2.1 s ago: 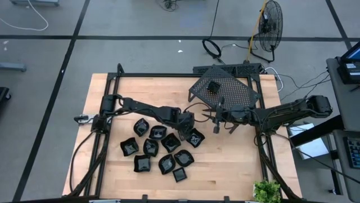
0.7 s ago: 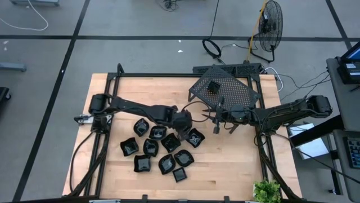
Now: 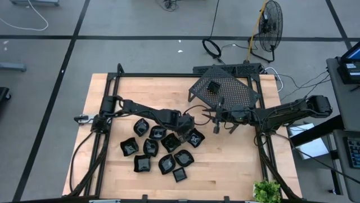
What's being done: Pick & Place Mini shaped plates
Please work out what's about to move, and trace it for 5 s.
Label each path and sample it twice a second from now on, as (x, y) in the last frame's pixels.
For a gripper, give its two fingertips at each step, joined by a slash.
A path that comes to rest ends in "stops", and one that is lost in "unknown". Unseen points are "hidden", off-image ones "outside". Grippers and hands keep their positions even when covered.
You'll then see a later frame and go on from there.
small black square plate: hidden hidden hidden hidden hidden hidden (185, 121) (184, 121) hidden (173, 123) (170, 123)
robot's left gripper: (183, 126)/(185, 129) (183, 127)/(185, 130) (183, 127)/(183, 127) (177, 120)/(177, 120) (180, 121)/(181, 124) (179, 119)/(180, 123) (179, 123)/(181, 125) (180, 122)/(180, 122) (175, 117)/(176, 118) (164, 116)/(168, 120) (164, 117)/(165, 117)

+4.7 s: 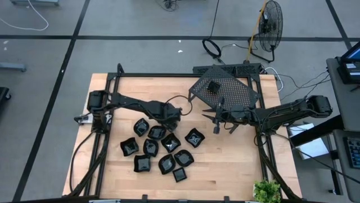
robot's left gripper: (163, 117)/(167, 121) (165, 111)/(165, 111) (167, 107)/(167, 107) (160, 108)/(160, 108) (156, 107)/(159, 110) (178, 119)/(181, 126) (174, 119)/(175, 124) (174, 121)/(174, 124) (173, 118)/(174, 121) (173, 120)/(174, 124) (174, 122)/(174, 122)

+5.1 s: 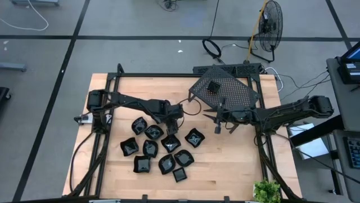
small black square plate: (172, 122) (185, 109) (198, 97) (211, 84) (213, 86) stops
black leaf-shaped dish: (166, 164) (166, 164) (166, 164) (166, 164) (166, 164) (166, 164) (166, 164) (166, 164) (166, 164) (164, 164) (158, 165)
robot's left gripper: (174, 121)/(174, 121) (190, 101)/(190, 101) (205, 74)/(205, 74) (211, 76)/(211, 76) (212, 76)/(213, 77) (205, 79)/(206, 81) (177, 107)/(178, 110) (176, 162)/(176, 166) (179, 166)/(179, 173) (177, 167)/(177, 173) (167, 159)/(168, 166)
robot's right gripper: (203, 113)/(204, 111) (216, 110)/(216, 107) (220, 108)/(220, 105) (220, 108)/(221, 105) (220, 108)/(221, 105) (220, 109)/(221, 106) (218, 118)/(218, 115) (216, 117)/(216, 114) (214, 119)/(214, 116) stops

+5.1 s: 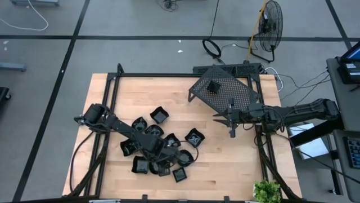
small black square plate: (179, 175) (179, 175) (179, 175) (177, 174) (172, 172) (169, 171) hidden (188, 109) (190, 102) stops
robot's left gripper: (167, 160)/(168, 166) (175, 167)/(175, 174) (174, 169)/(174, 175) (175, 167)/(175, 173) (171, 166)/(171, 168) (169, 166)/(169, 166) (177, 149)/(177, 149) (185, 102)/(185, 103) (187, 98)/(187, 98) (188, 98)/(188, 98) (189, 99)/(190, 100)
robot's right gripper: (214, 119)/(214, 116) (214, 119)/(214, 116) (214, 119)/(214, 116) (214, 119)/(214, 116) (214, 119)/(214, 116) (214, 119)/(214, 116) (213, 118)/(213, 115) (202, 115)/(203, 108) (198, 106)/(201, 98) (195, 105)/(197, 98) (196, 102)/(196, 101)

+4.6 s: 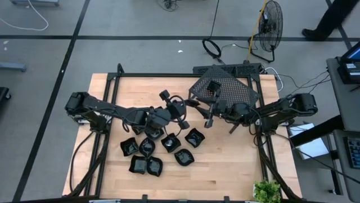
small black square plate: (192, 103) (191, 105) (190, 106) (205, 90) (215, 82) (216, 72) (215, 78) (215, 84) stops
robot's left gripper: (189, 98)/(189, 98) (191, 101)/(191, 102) (191, 104)/(194, 109) (183, 105)/(189, 116) (177, 105)/(183, 115) (177, 103)/(184, 113) (179, 103)/(185, 112) (179, 103)/(185, 113) (179, 104)/(185, 114) (179, 104)/(185, 114) (175, 106)/(181, 115)
robot's right gripper: (195, 105)/(197, 99) (196, 101)/(196, 101) (194, 103)/(194, 103) (207, 84)/(207, 84) (221, 76)/(221, 76) (218, 71)/(218, 71) (219, 79)/(219, 79) (219, 80)/(219, 80) (218, 82)/(219, 81) (218, 77)/(219, 74) (228, 88)/(229, 85)

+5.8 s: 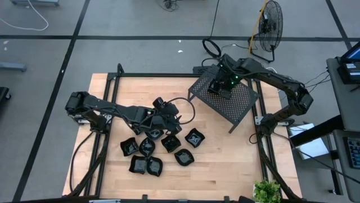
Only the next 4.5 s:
small black square plate: (214, 87) (211, 86) (207, 86) stops
small black square plate: (214, 85) (211, 85) (208, 84) stops
small black square plate: (214, 87) (211, 87) (207, 86) stops
black wavy square bowl: hidden hidden hidden hidden hidden (159, 115) (159, 115) (166, 111) (174, 103) (175, 112)
robot's left gripper: (175, 106)/(182, 115) (175, 106)/(182, 115) (175, 106)/(182, 115) (175, 107)/(181, 117) (158, 105)/(164, 112) (151, 108)/(157, 113) (153, 112)/(156, 115) (163, 104)/(163, 105) (170, 97)/(170, 98) (172, 110)/(172, 110)
robot's right gripper: (221, 88)/(222, 86) (219, 88)/(220, 86) (213, 90)/(214, 88) (216, 91)/(217, 89) (216, 92)/(216, 89) (219, 96)/(219, 93) (219, 96)/(218, 93) (212, 98)/(212, 94) (192, 108)/(191, 101) (180, 113)/(181, 106)

